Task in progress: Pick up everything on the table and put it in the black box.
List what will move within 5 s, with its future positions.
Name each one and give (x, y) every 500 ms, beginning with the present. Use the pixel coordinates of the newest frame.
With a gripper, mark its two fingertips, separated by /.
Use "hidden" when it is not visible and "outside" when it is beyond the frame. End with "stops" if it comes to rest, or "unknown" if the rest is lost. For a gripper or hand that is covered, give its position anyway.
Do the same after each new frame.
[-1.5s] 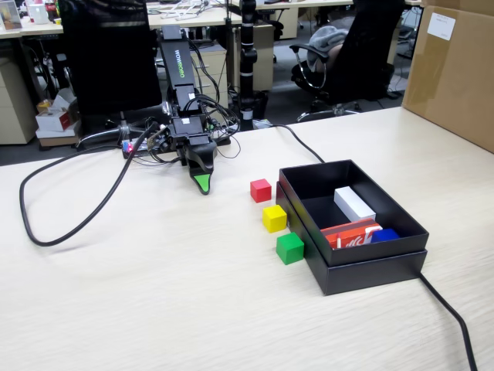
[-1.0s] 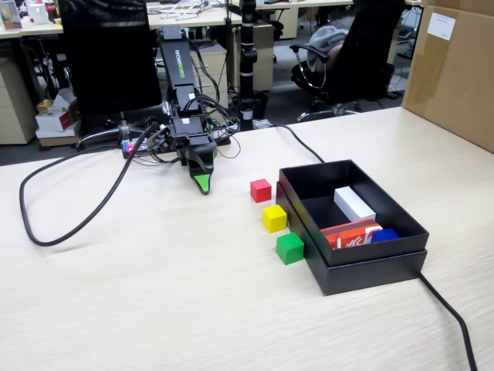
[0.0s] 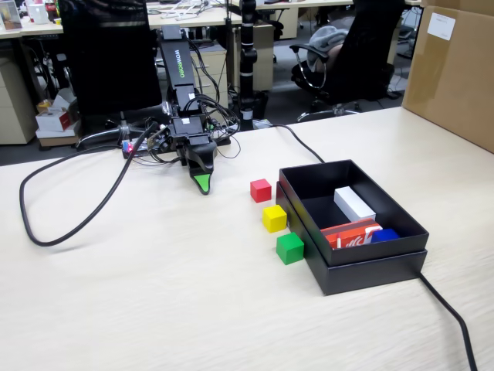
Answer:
red cube: (261, 190) (261, 190) (261, 190) (261, 190) (261, 190) (261, 190) (260, 188) (277, 148) (306, 176) (313, 201) (315, 207)
black robot gripper: (206, 193)/(209, 172) (208, 192)/(211, 175) (210, 190)/(212, 178) (228, 165)/(235, 162) (247, 177)/(260, 181) (254, 186)/(272, 194) (257, 189)/(268, 198) (273, 149)/(288, 155) (302, 174)/(319, 183) (307, 194)/(324, 202) (291, 196)/(308, 202)

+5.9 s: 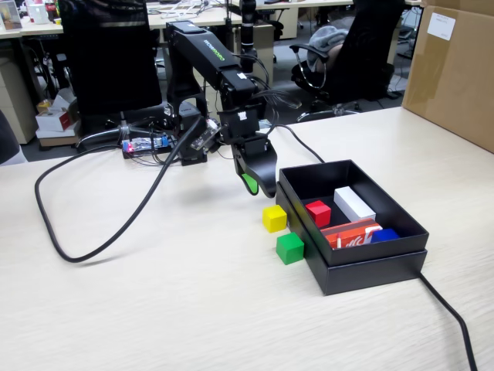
yellow cube: (274, 218) (274, 218) (273, 215) (268, 181) (294, 173) (312, 188) (310, 198) stops
black robot gripper: (255, 194)/(271, 197) (266, 212)/(285, 220) (268, 216)/(280, 224) (263, 182)/(275, 191) (289, 171)/(304, 181) (307, 183)/(326, 190) (298, 177)/(318, 175) (274, 191)/(289, 189) (258, 216)/(270, 220) (267, 225)/(277, 231) (275, 235)/(285, 242)

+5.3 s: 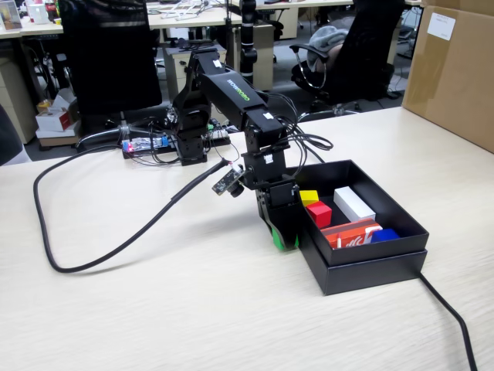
green cube: (286, 238) (308, 209) (330, 181) (338, 211) stops
black robot gripper: (280, 240)/(290, 248) (301, 210)/(316, 218) (322, 179)/(341, 188) (305, 186)/(326, 186) (263, 182)/(277, 176) (225, 193)/(230, 186) (214, 194)/(216, 181) (209, 195)/(211, 173) stops

